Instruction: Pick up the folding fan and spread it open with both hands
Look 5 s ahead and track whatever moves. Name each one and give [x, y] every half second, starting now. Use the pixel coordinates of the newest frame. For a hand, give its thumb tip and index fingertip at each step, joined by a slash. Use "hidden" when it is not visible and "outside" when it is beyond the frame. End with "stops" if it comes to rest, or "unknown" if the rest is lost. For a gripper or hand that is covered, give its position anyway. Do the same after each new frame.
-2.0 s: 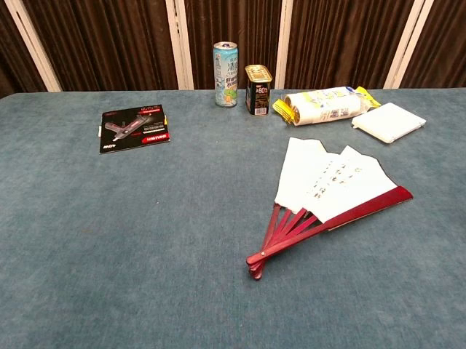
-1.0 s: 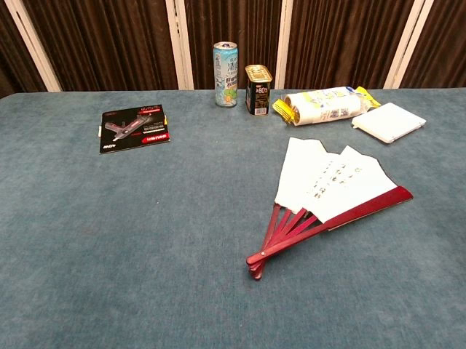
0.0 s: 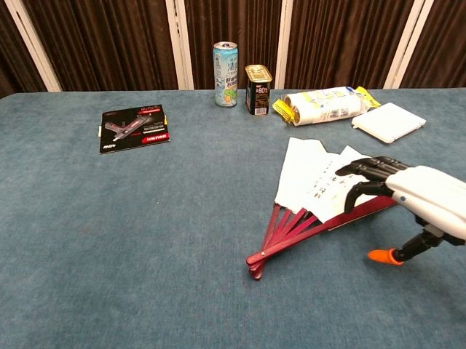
folding fan with red ribs: [327, 195] [327, 195] [327, 195] [327, 195] [327, 195] [328, 193] [323, 166] [297, 109] [279, 76] [260, 64] [258, 55]
left robot hand: outside outside outside outside outside outside outside outside [23, 119]/[51, 39] [88, 90]/[105, 35] [141, 88]/[152, 56]
right robot hand: [368, 255]/[347, 212] [344, 253]/[331, 217] [324, 246]/[316, 217] [317, 250]/[310, 220] [306, 246]/[305, 230] [307, 233]/[305, 223] [307, 181]/[307, 174] [287, 69]/[290, 55] [269, 10]/[273, 6] [258, 0]/[261, 0] outside

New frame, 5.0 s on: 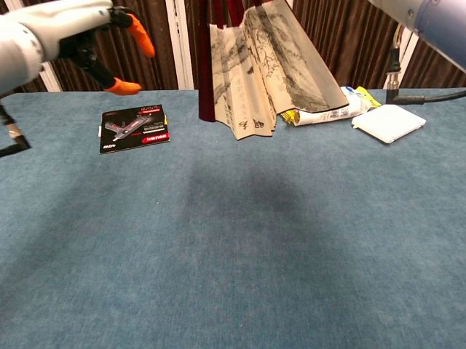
folding fan with red ribs: [258, 55] [254, 47] [242, 49] [232, 62] [268, 58] [268, 83] [276, 78] [281, 70] [285, 69] [288, 71] [282, 89]
left robot hand: [141, 88]/[152, 56] [185, 94]/[191, 63] [196, 84]/[190, 56] [157, 65]/[150, 33] [103, 36]/[100, 12] [106, 49]/[103, 24] [117, 37]/[114, 13] [124, 30]/[120, 6] [130, 27]/[125, 2] [132, 27]/[129, 5] [124, 58]/[123, 36]
right robot hand: outside outside outside [284, 0]/[288, 0] [329, 9]/[334, 0] [349, 33]/[349, 17] [359, 34]/[359, 17] [363, 32]/[362, 15] [365, 36]/[363, 19] [366, 44]/[363, 25] [366, 78]/[365, 63]

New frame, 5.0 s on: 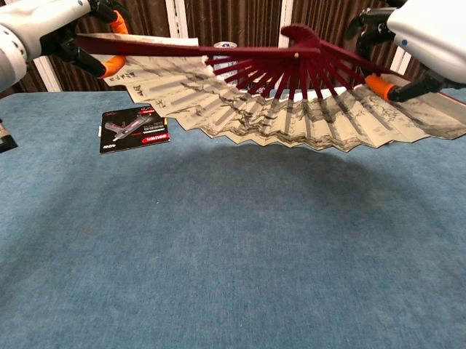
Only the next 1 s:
folding fan with red ribs: [282, 89] [295, 132] [307, 155]
left robot hand: [124, 58]/[123, 36] [101, 85]/[114, 34] [81, 99]/[96, 31]
right robot hand: [366, 78]/[365, 63] [378, 100]/[341, 41] [396, 139]/[348, 59]

